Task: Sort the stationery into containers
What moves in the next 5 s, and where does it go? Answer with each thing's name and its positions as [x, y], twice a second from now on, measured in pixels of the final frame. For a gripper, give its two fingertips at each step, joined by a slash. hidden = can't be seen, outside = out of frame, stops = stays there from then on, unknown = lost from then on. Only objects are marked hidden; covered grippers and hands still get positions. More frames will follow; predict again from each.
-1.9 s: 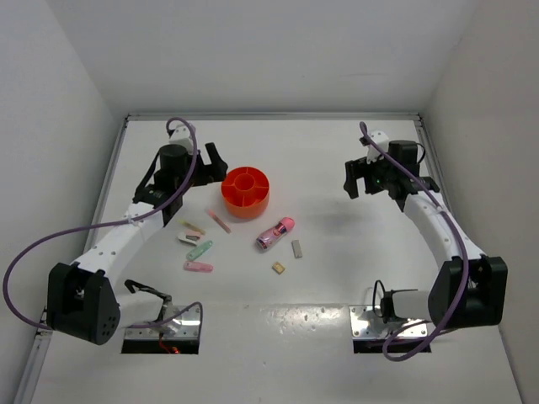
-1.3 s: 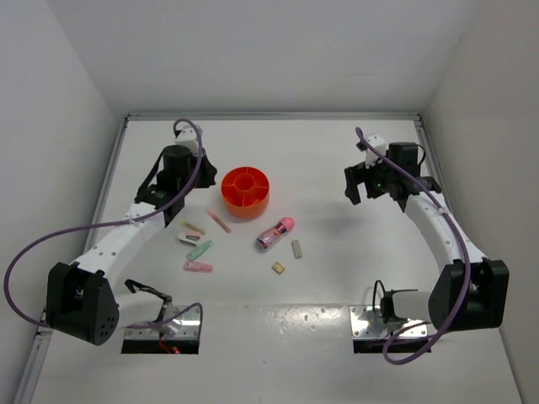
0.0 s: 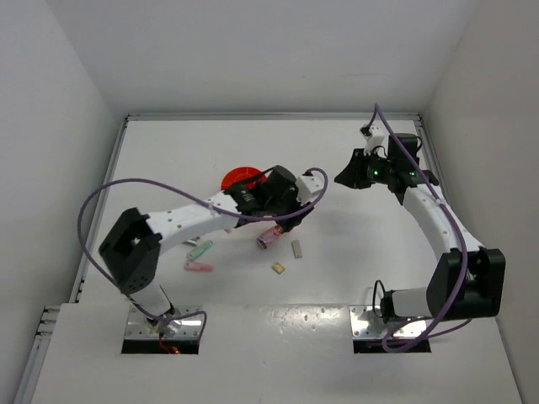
clear tube with pink cap: [275, 233] [275, 233] [276, 233] [280, 218] [210, 139] [225, 146] [238, 161] [241, 165] [243, 168] [244, 171] [245, 174]
robot's left gripper: [290, 207]/[300, 222] [282, 216]/[293, 232] [280, 221]/[291, 237] [286, 215]/[294, 225] [200, 125]/[215, 122] [216, 133]/[227, 131] [233, 146]/[243, 147] [238, 151]/[248, 153] [240, 153]/[250, 155] [238, 158]/[248, 160] [242, 159]/[253, 161]
robot's right gripper: [335, 179]/[336, 179] [340, 175]/[345, 175] [341, 175]/[346, 174] [341, 175]/[347, 174] [340, 179]/[340, 179] [327, 196]/[327, 196] stops

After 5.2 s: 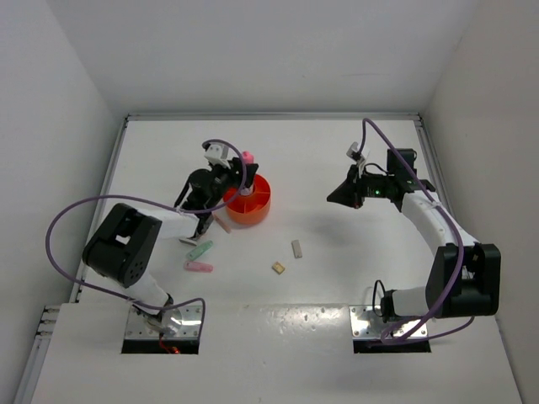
clear tube with pink cap: [247, 174] hidden [245, 190] stops
small pink and white stapler: [189, 239] [189, 239] [189, 239] [189, 239] [189, 239] [189, 239] [190, 239] [191, 238] [196, 219] [210, 188] [226, 173]
robot's left gripper: [242, 160]/[256, 163] [240, 169]/[256, 172] [232, 143]/[246, 146] [182, 209]/[206, 194] [177, 244]/[185, 231] [173, 246]/[181, 226] [178, 240]/[184, 225] [179, 240]/[185, 227] [182, 224]/[187, 216] [206, 187]/[212, 180] [216, 161]/[225, 157]
robot's right gripper: [327, 198]/[327, 198] [327, 198]/[327, 198] [323, 205]/[331, 191] [317, 211]/[329, 203] [323, 187]/[323, 187] stops

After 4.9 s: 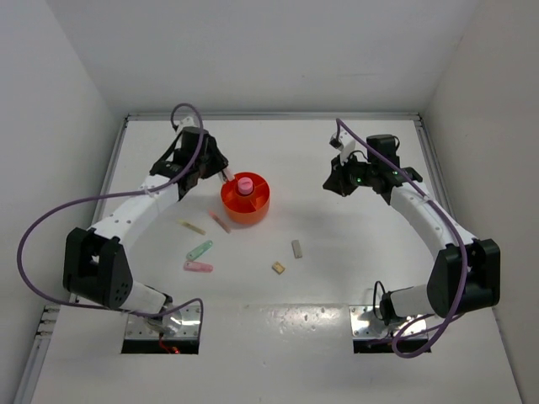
robot's left gripper: [217, 164]/[225, 159] [214, 165]/[224, 163] [216, 164]/[225, 161] [220, 166]/[229, 164] [220, 169]/[230, 166] [220, 171]/[229, 168] [220, 171]/[229, 169] [219, 174]/[231, 171] [222, 174]/[229, 172] stops

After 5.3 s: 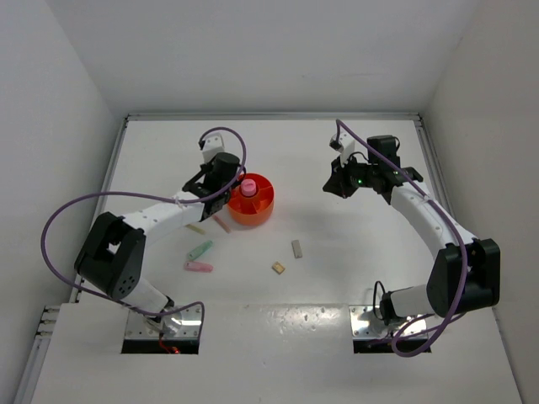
robot's left gripper: [225, 173]/[228, 172] [219, 176]/[236, 171] [227, 169]/[244, 163] [227, 176]/[241, 168] [229, 178]/[243, 170] [232, 176]/[239, 172] [231, 172]/[238, 168] [232, 167]/[240, 162] [234, 168]/[241, 164] [230, 172]/[238, 168] [224, 168]/[233, 167]

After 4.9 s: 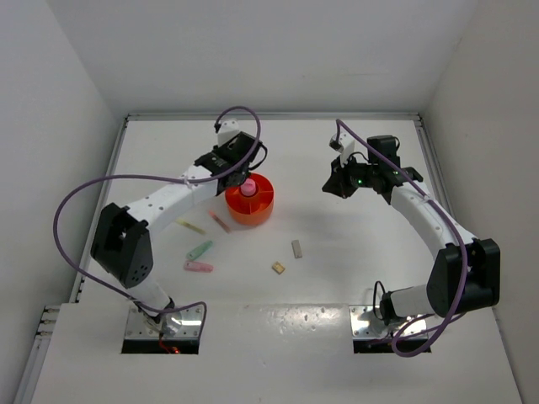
small pink and white stapler: hidden [237, 177] [238, 176] [237, 178] [236, 184] [236, 191] stops
slim yellow highlighter: [191, 226] [191, 226] [191, 226] [191, 226] [191, 226] [191, 226] [191, 226] [191, 226] [191, 226] [191, 226] [197, 215]
robot's left gripper: [227, 169]/[236, 168] [219, 162]/[227, 163] [236, 168]/[242, 170] [232, 169]/[239, 170] [233, 176]/[239, 177] [231, 175]/[240, 177] [186, 184]/[198, 177] [182, 216]/[191, 203] [184, 220]/[189, 212] [186, 223]/[188, 220] [189, 208]/[190, 206]
robot's right gripper: [323, 188]/[323, 188] [323, 188]/[323, 188] [323, 189]/[323, 189] [322, 189]/[322, 189] [322, 189]/[322, 189] [322, 189]/[322, 189] [320, 197]/[321, 195] stops

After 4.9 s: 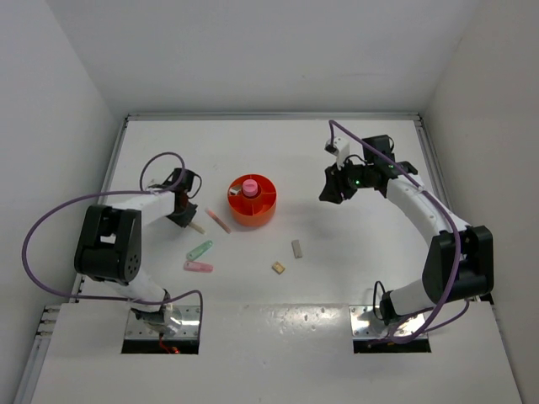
slim yellow highlighter: [191, 225] [216, 179] [229, 179] [229, 186] [232, 193] hidden [236, 205] [236, 205] hidden hidden hidden
robot's left gripper: [186, 221]/[188, 219] [215, 174]/[217, 173] [227, 176]/[230, 176] [227, 182]/[229, 182] [231, 189]/[233, 188] [230, 192]/[242, 189] [196, 162]/[224, 155] [114, 211]/[139, 185] [94, 228]/[114, 198] stops
robot's right gripper: [320, 197]/[325, 192] [321, 198]/[321, 198] [320, 198]/[320, 198] [320, 199]/[320, 199] [320, 199]/[320, 199] [319, 201]/[321, 198] [302, 194]/[306, 183] [192, 199]/[196, 188] [205, 217]/[210, 209] [209, 215]/[215, 207] [210, 219]/[217, 211]

